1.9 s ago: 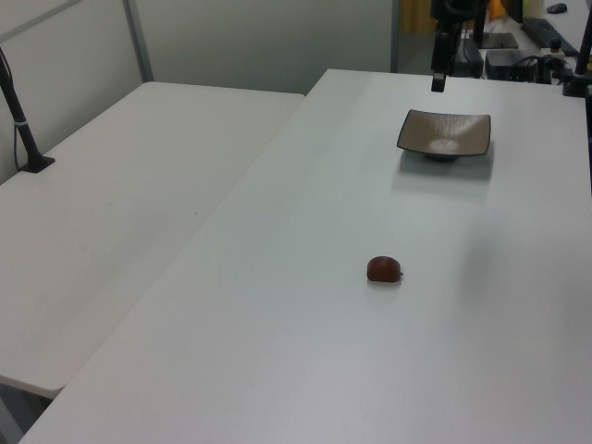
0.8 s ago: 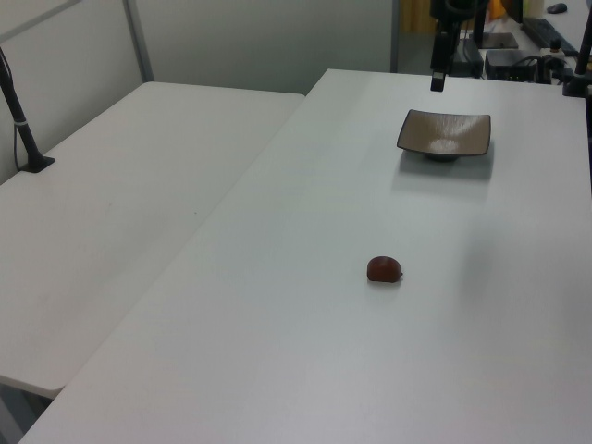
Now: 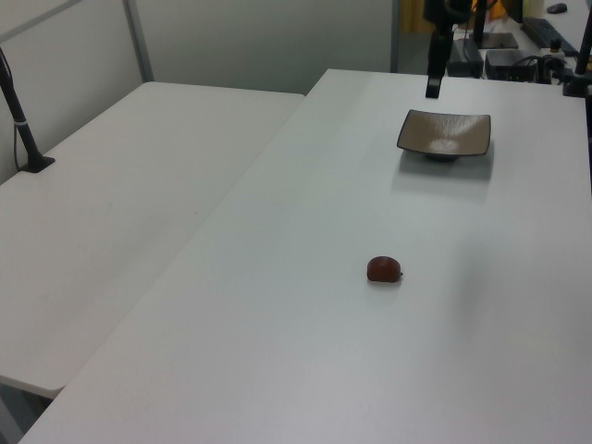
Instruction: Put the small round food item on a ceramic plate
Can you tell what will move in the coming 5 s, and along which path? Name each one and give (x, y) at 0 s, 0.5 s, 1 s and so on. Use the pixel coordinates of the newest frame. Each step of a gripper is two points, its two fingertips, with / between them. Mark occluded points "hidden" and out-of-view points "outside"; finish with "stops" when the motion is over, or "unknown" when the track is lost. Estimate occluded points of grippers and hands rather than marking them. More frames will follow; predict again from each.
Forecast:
small round dark-red food item: (384, 269) (384, 269) (384, 269) (384, 269) (384, 269) (384, 269) (384, 267) (381, 258) (393, 183) (428, 115) (443, 91)
gripper: (436, 81)/(432, 98) (405, 131)/(404, 152) (389, 183)/(385, 206) (387, 226)/(382, 253) (389, 246)/(384, 274) (391, 255)/(388, 281) (392, 271)/(391, 279) (388, 266)/(387, 270) (394, 193)/(393, 196) (434, 118)/(434, 121) (445, 99)/(445, 101)

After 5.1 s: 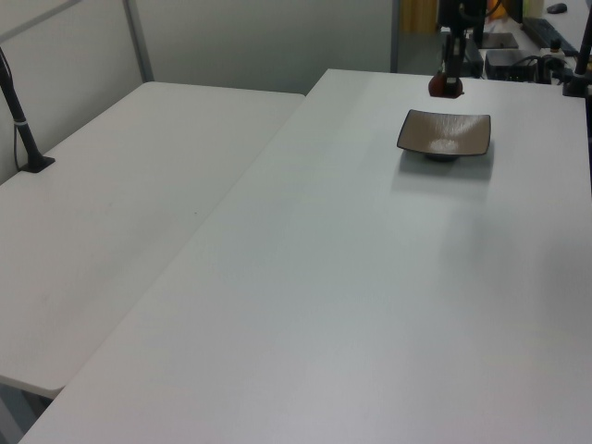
small round dark-red food item: (446, 86) (457, 86) (449, 101) (440, 128) (442, 136) (442, 143) stops
gripper: (449, 93)/(449, 95) (461, 91)/(461, 93) (452, 107)/(452, 108) (444, 133)/(444, 135) (446, 139)/(446, 143) (446, 138)/(446, 148) (446, 133)/(446, 148) (445, 90)/(442, 105) (468, 43)/(461, 56) (455, 53)/(449, 68) (443, 63)/(438, 76)

